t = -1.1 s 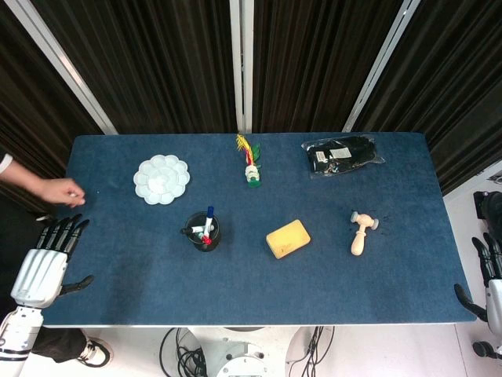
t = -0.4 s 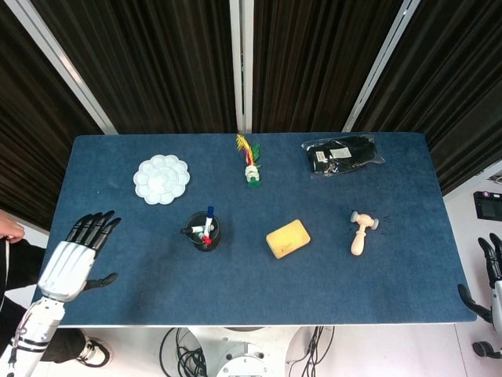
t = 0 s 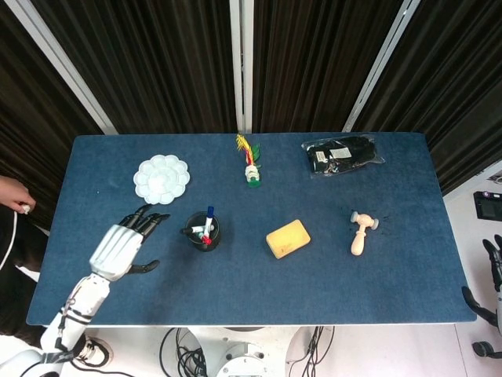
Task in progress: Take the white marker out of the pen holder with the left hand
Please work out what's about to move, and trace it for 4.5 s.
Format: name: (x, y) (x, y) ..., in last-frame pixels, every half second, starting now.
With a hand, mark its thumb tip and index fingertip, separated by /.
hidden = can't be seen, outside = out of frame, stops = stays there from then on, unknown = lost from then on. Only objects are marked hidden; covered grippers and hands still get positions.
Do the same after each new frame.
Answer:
white marker with black cap: (198, 229) (198, 229) (198, 229) (198, 229) (198, 229) (198, 229) (198, 229) (195, 227) (170, 216) (158, 219)
left robot hand: (159, 262)/(169, 215) (178, 250)/(190, 213) (176, 239)/(182, 220) (183, 235)/(185, 224) (185, 233)/(187, 227) (186, 233)/(187, 228) (186, 233)/(187, 228) (184, 231)/(186, 226) (157, 223)/(158, 218) (147, 226)/(148, 221)
right robot hand: (464, 287)/(484, 240) (473, 287)/(496, 240) (473, 286)/(496, 239) (472, 285)/(494, 238) (472, 285)/(494, 237) (471, 285)/(493, 238) (474, 286)/(496, 239) (473, 286)/(495, 239) (469, 287)/(490, 240) (466, 287)/(485, 239)
human hand: (24, 211)/(31, 210) (26, 211)/(33, 215) (30, 241)/(36, 241) (29, 230)/(37, 231) (27, 229)/(35, 231) (23, 236)/(31, 240) (24, 231)/(31, 233) (31, 220)/(38, 220) (28, 240)/(36, 241) (31, 233)/(38, 235)

